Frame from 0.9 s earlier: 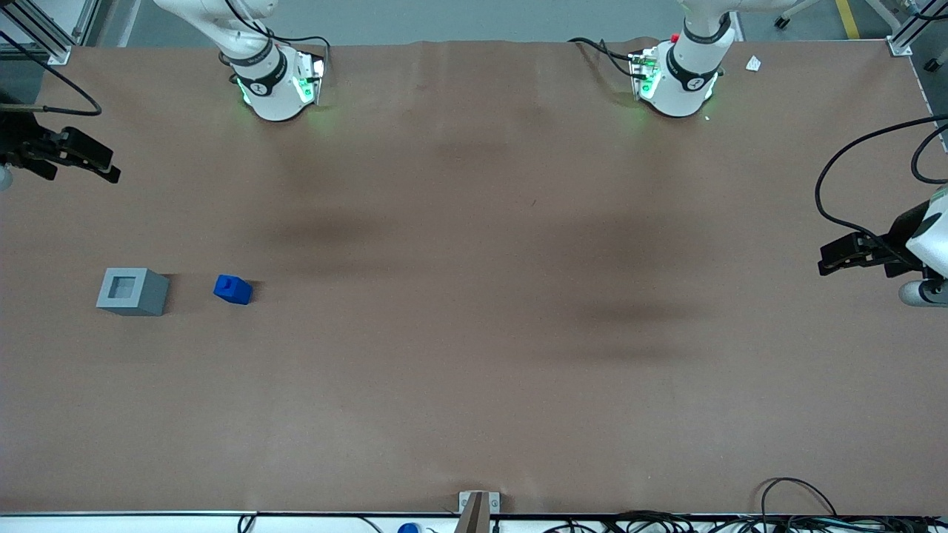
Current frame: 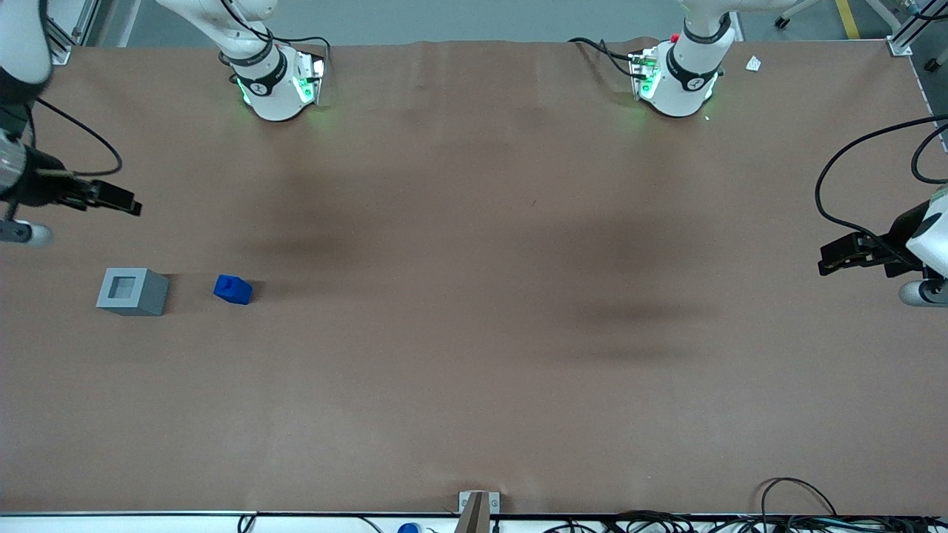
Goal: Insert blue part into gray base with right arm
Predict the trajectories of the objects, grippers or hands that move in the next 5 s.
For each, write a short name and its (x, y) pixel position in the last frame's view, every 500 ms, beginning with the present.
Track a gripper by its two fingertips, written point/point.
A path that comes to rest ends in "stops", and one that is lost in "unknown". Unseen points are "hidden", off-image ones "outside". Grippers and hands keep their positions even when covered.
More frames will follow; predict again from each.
blue part: (233, 290) (233, 290) (233, 290) (233, 291) (233, 291) (234, 292) (199, 286) (155, 278) (119, 272) (109, 274) (108, 277)
gripper: (91, 205)/(139, 210) (153, 249)/(195, 252) (182, 277)/(221, 281) (209, 287)/(244, 294) (214, 285)/(248, 292) (222, 284)/(246, 289) (213, 286)/(232, 289) (139, 271)/(161, 273) (106, 266)/(129, 268) (98, 269)/(121, 269) (93, 272)/(115, 273)

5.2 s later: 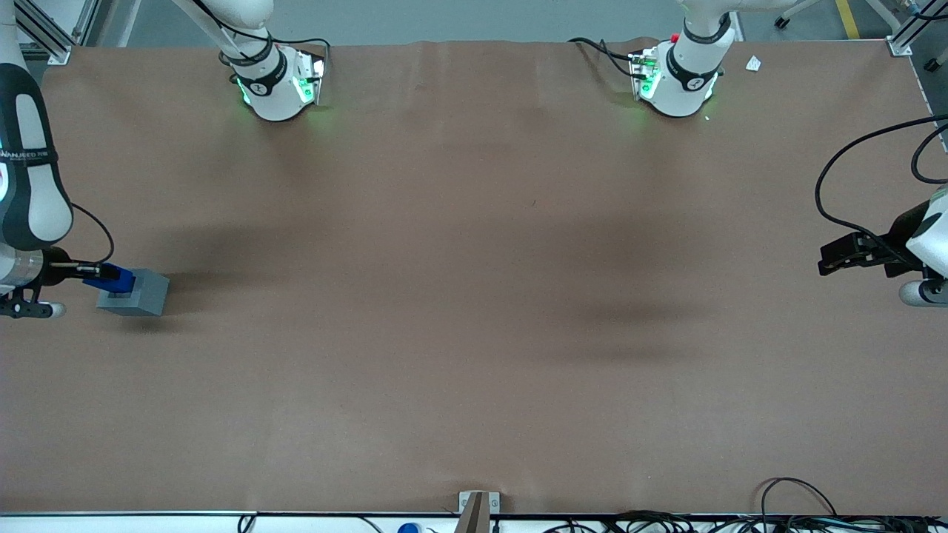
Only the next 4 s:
gripper: (97, 273)/(119, 274) (100, 274)/(121, 275) (100, 275)/(122, 276) (99, 280)/(120, 281) (102, 281)/(123, 282) (98, 282)/(134, 283) (72, 272)/(113, 274) (22, 203)/(76, 201) (60, 197)/(118, 196)

